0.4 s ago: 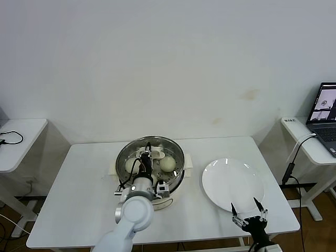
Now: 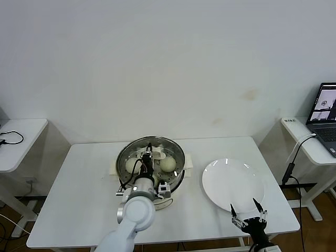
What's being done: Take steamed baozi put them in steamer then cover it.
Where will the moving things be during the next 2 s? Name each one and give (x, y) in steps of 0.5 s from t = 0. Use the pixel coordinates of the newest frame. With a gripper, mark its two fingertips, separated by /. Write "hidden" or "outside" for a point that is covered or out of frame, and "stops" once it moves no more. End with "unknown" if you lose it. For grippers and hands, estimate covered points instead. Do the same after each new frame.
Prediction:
robot's left gripper: (151, 144)/(151, 145) (149, 145)/(149, 146) (146, 141)/(148, 151) (138, 142)/(145, 158) (101, 158)/(125, 168)

